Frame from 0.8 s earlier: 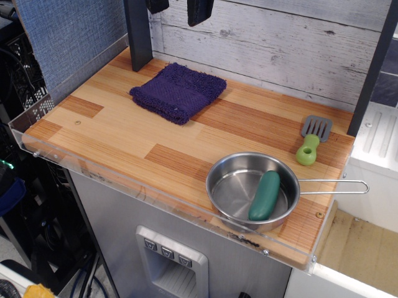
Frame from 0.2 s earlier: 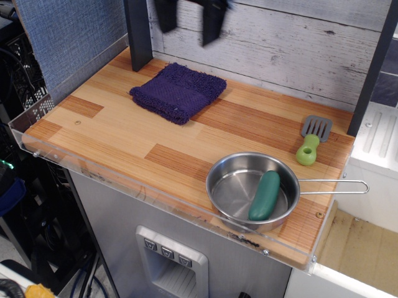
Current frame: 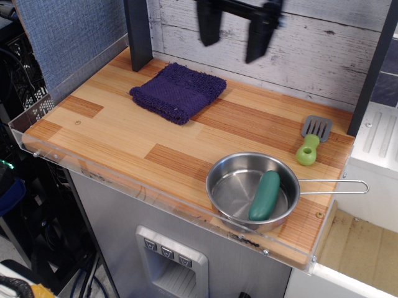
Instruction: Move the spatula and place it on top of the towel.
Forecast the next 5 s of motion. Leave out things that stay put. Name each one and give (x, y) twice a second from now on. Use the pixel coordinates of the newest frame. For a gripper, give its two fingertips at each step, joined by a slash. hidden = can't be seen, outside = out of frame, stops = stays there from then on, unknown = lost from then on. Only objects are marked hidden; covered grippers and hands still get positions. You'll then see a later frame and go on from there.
gray spatula with green handle: (313, 140) (313, 140) (313, 139) (312, 139) (311, 138) (303, 119) (258, 82) (193, 64) (181, 76) (178, 85) (178, 83)
black robot gripper: (210, 44)/(254, 60) (255, 83)/(303, 100) (282, 114)/(331, 130) (284, 132)/(324, 147) (285, 150)/(317, 164) (285, 133)/(307, 142) (241, 93)/(261, 101) (173, 74)/(193, 82) (160, 85)/(179, 93) (157, 89)/(177, 98) (154, 68)/(185, 81)

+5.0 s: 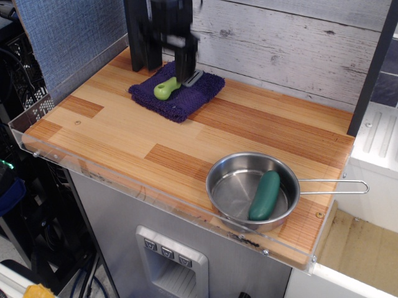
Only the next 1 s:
black robot gripper: (154, 68)/(185, 81) (158, 41)/(195, 52) (166, 46)/(203, 58)

